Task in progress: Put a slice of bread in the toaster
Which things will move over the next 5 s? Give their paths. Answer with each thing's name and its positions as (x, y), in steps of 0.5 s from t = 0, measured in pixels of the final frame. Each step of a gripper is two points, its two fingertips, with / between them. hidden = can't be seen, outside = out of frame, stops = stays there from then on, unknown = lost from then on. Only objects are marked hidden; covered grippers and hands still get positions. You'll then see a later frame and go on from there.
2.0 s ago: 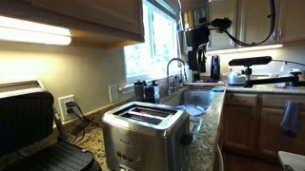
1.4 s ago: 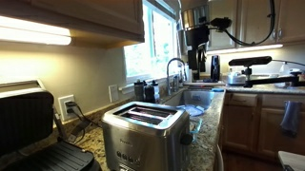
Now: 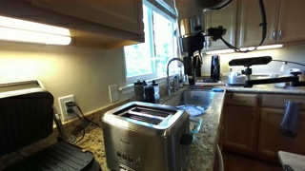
gripper: (198, 77)/(192, 84) (196, 78)/(190, 85) (199, 84)/(192, 92) (197, 88)/(189, 96) (192, 94)/(184, 102) (190, 96)/(182, 104) (189, 99)/(182, 106) (189, 103)/(182, 110) (189, 106)/(183, 113) (190, 108)/(183, 116) (188, 111)/(182, 118)

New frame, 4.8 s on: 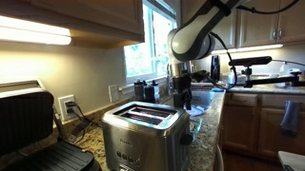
gripper: (189, 110)/(182, 117) (188, 112)/(182, 120) (187, 113)/(181, 121) (187, 115)/(181, 122) (187, 116)/(181, 124) (187, 117)/(181, 125) (186, 119)/(180, 126) (185, 121)/(181, 127) (183, 123)/(182, 125) (181, 120)/(180, 121) (178, 111)/(176, 112)

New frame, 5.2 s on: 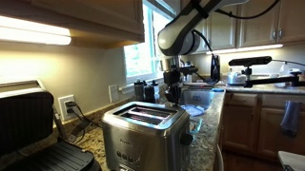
slice of bread: (176, 113) (176, 106) (177, 100) (177, 96) (174, 92) (170, 89) (169, 88) (168, 89) (167, 90) (166, 92) (163, 93)
gripper: (177, 108)/(176, 109) (177, 102)/(175, 103) (178, 95)/(177, 96) (177, 90)/(176, 91) (174, 86)/(173, 87) (172, 83)/(171, 84) (169, 80)/(168, 81) (168, 82)/(167, 83) (168, 84)/(167, 85) (168, 85)/(166, 86) (163, 86)/(162, 88)

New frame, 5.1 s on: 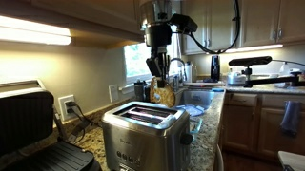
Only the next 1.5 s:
slice of bread: (162, 93) (158, 94) (155, 95) (154, 95)
gripper: (163, 86)/(161, 88) (158, 87)/(157, 88) (156, 89)/(154, 90) (156, 87)/(152, 90)

